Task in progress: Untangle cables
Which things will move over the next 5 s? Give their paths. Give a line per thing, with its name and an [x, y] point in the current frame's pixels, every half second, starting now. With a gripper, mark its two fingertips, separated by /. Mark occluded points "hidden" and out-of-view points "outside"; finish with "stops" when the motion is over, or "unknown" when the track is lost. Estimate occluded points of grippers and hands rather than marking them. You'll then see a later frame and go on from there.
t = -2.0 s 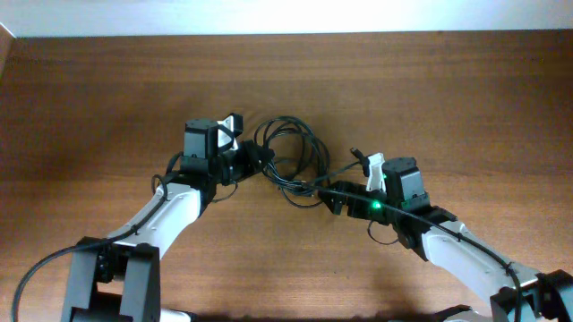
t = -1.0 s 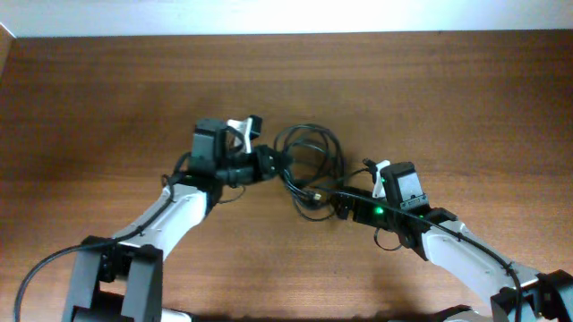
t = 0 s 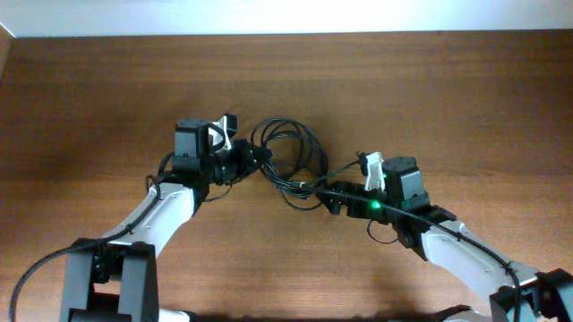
black cable: [291, 162] [296, 161] [301, 161] [300, 161] [293, 161] [304, 164] [311, 163] [306, 163] [304, 166] [306, 166] [308, 165]
black cable: [289, 158] [295, 157] [300, 157] [299, 158] [292, 158] [304, 160] [310, 159] [305, 159] [303, 163] [305, 162] [308, 162]
black cable: [305, 170] [309, 170] [313, 169] [312, 169] [307, 167] [316, 171] stops
robot's left gripper: [270, 154]/[270, 154] [278, 153]/[279, 153] [281, 154]/[282, 153] [283, 156]/[283, 155] [273, 155]/[274, 154] [285, 158]/[286, 157] [290, 156]/[290, 156] [286, 157]/[287, 156] [285, 158]/[287, 156] [275, 154]/[275, 154] [290, 156]/[291, 156]
robot's right gripper: [318, 193]/[346, 197] [321, 196]/[349, 201] [323, 197]/[352, 203] [323, 197]/[352, 203] [321, 200]/[350, 205] [325, 189]/[355, 194] [333, 204]/[365, 212] [321, 204]/[352, 209] [319, 205]/[350, 209] [310, 199]/[338, 199] [323, 186]/[355, 192]

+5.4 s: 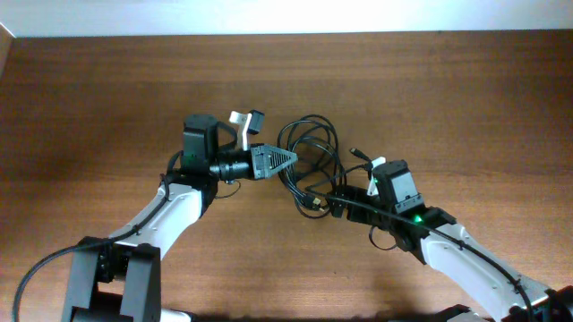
black cable: [310, 165] [306, 173] [303, 178] [303, 182] [303, 178] [300, 179] stops
black cable: [310, 161] [305, 169] [302, 174] [301, 179] [301, 176] [298, 177] [295, 176] stops
black cable: [320, 172] [317, 179] [315, 184] [316, 189] stops
robot's left gripper: [295, 157]/[295, 157] [292, 161]/[292, 161] [291, 166]/[292, 165] [289, 167]/[289, 166] [285, 167]/[286, 166] [278, 167]/[294, 168] [268, 165]/[292, 168] [259, 166]/[283, 166] [271, 172]/[299, 175] [262, 172]/[295, 175] [269, 178]/[303, 185]
robot's right gripper: [329, 198]/[362, 205] [323, 207]/[357, 212] [323, 207]/[357, 212] [318, 211]/[353, 215] [323, 210]/[359, 214] stops

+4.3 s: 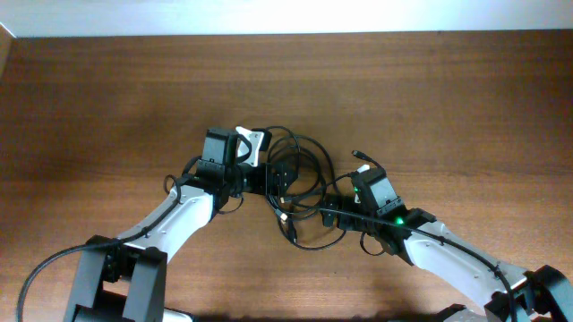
robot's left gripper: [269, 171]/[298, 175] [261, 176]/[294, 179] [267, 178]/[302, 185] [265, 174]/[301, 180] [262, 170]/[296, 176] [266, 171]/[286, 175] [271, 174]/[280, 176] [269, 173]/[282, 176] [270, 172]/[281, 174] [272, 172]/[280, 173] [276, 172]/[276, 172]

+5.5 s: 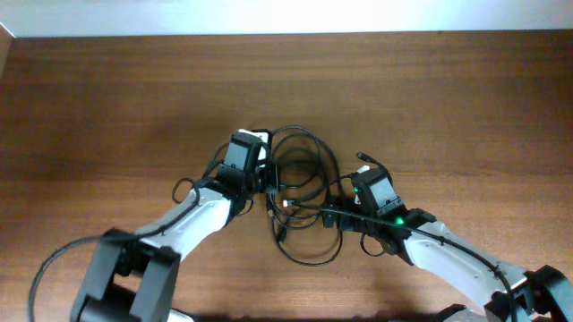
black cable: [300, 182] [302, 175] [302, 158] [273, 167] [245, 193] [237, 200] stops
black cable: [297, 178] [296, 171] [295, 155] [272, 161] [259, 175] stops
black cable: [314, 197] [318, 179] [315, 162] [291, 194] [279, 219] stops
robot's left gripper: [275, 170]/[275, 170] [271, 160]/[271, 160] [284, 149]/[284, 149] [252, 127]/[254, 123] [226, 163]/[265, 154] [163, 197]/[209, 177] [158, 205]/[204, 185] stops
robot's right gripper: [323, 209]/[358, 213] [310, 215]/[342, 208] [322, 220]/[352, 203] [324, 221]/[355, 205] [323, 220]/[355, 205] [312, 205]/[344, 202] [287, 181]/[308, 198] [259, 193]/[279, 211] [262, 188]/[280, 206] [264, 191]/[282, 209] [259, 191]/[277, 207]

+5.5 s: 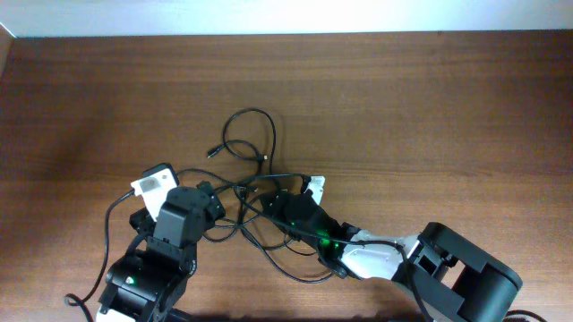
black cable: [235, 201] [245, 198] [306, 172] [403, 116] [387, 190] [381, 224] [367, 224] [338, 210] [318, 201] [307, 169] [295, 136]
black cable: [260, 176] [260, 176] [270, 179] [312, 177] [317, 191] [315, 200] [313, 201] [312, 201] [312, 201] [303, 201] [295, 200]
black cable: [279, 220] [282, 218] [300, 201] [326, 180] [333, 191] [337, 197] [337, 197] [337, 196] [337, 196] [331, 195] [326, 194]
robot's right gripper: [263, 196]/[268, 202] [264, 193]/[264, 193] [339, 144]/[339, 144] [419, 94]/[419, 94] [404, 174]/[404, 174] [398, 221]/[398, 221] [373, 219]/[373, 219] [357, 198]/[357, 198] [326, 179]/[326, 179] [299, 157]/[299, 157] [315, 102]/[315, 102]

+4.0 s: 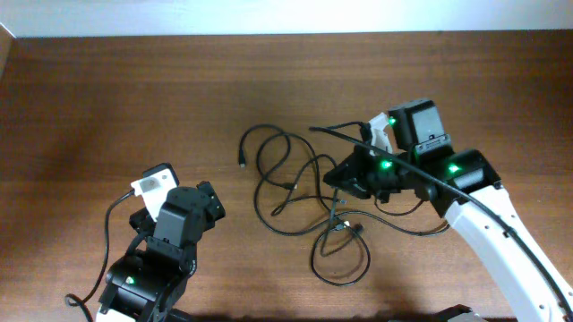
black cable: [318, 201] [307, 169] [295, 136] [307, 153] [287, 173] [278, 169] [277, 160] [314, 142] [345, 128] stops
black cable: [312, 201] [303, 201] [295, 200] [299, 202] [297, 205] [292, 207] [288, 209] [301, 202] [312, 197] [318, 189] [322, 188]
black cable: [337, 196] [331, 195] [326, 194] [328, 196] [327, 200] [324, 202] [322, 204] [326, 199] [329, 196] [333, 188] [335, 184]
robot's left gripper: [157, 205]/[204, 185] [157, 205]/[204, 185] [157, 205]/[204, 185] [157, 205]/[204, 185] [157, 205]/[204, 185] [157, 205]/[204, 185] [157, 205]/[204, 185] [192, 202]/[239, 198] [265, 213]/[292, 242] [277, 184]/[306, 211] [283, 151]/[320, 168]
robot's right gripper: [326, 179]/[326, 179] [299, 157]/[299, 157] [315, 102]/[315, 102] [320, 172]/[320, 172] [288, 173]/[289, 173] [280, 160]/[280, 160] [295, 142]/[295, 142] [358, 103]/[358, 103] [367, 99]/[367, 100] [367, 102]/[367, 102] [364, 114]/[364, 114]

